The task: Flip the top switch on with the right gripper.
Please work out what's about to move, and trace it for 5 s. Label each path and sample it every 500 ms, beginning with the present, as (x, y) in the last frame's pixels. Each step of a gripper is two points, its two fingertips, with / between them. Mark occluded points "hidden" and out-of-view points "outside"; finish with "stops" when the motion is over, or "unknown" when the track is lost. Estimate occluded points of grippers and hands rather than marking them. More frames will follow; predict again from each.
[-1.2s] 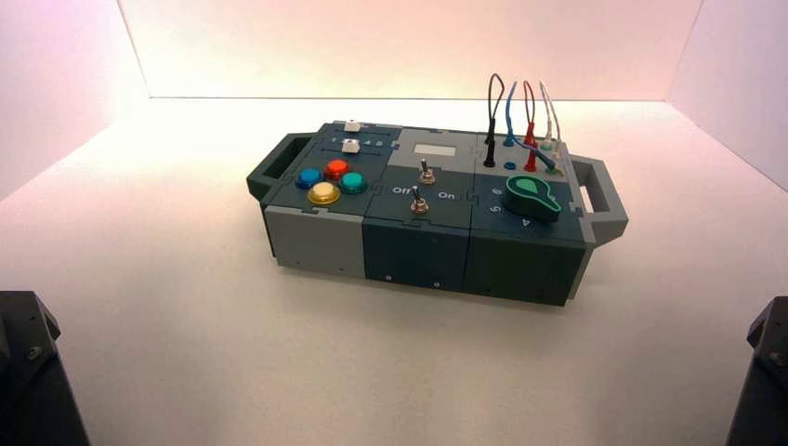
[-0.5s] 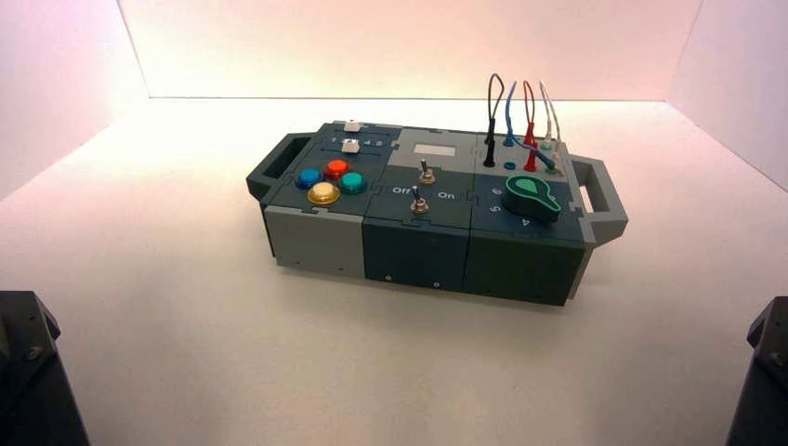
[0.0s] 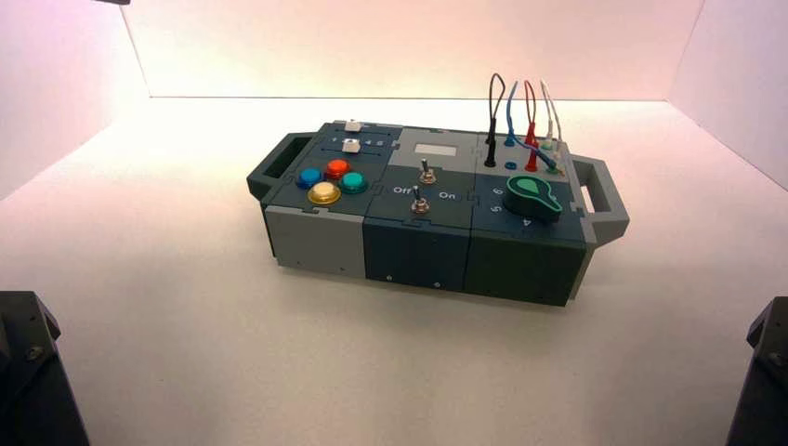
left gripper: (126, 2)/(129, 0) (214, 48)/(219, 43) (264, 106)/(270, 103) (288, 149)/(293, 147) (290, 152)/(295, 151) (292, 153)/(298, 152) stops
right gripper: outside outside outside (548, 15)/(553, 20) (518, 46)/(524, 50) (435, 123)/(442, 125) (400, 147)/(406, 148) (406, 167)/(411, 167) (409, 162)/(414, 162) (408, 158)/(413, 158) (401, 161)/(406, 161)

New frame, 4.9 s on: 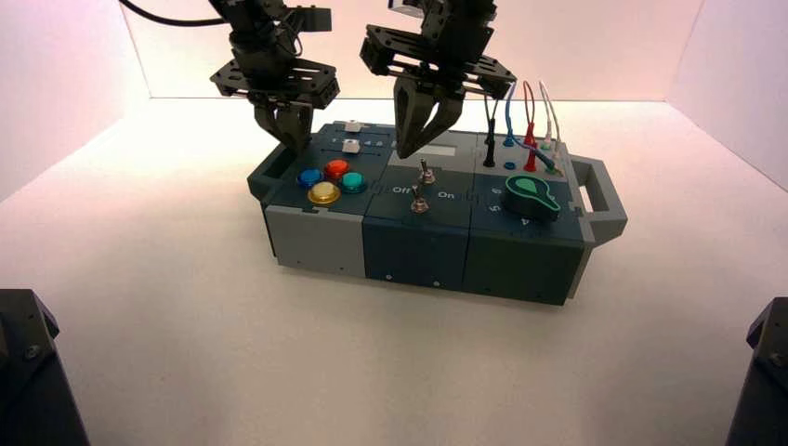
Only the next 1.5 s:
right gripper: (399, 158)/(404, 158) (408, 176)/(412, 176) (409, 174)/(414, 174) (420, 175)/(426, 175)

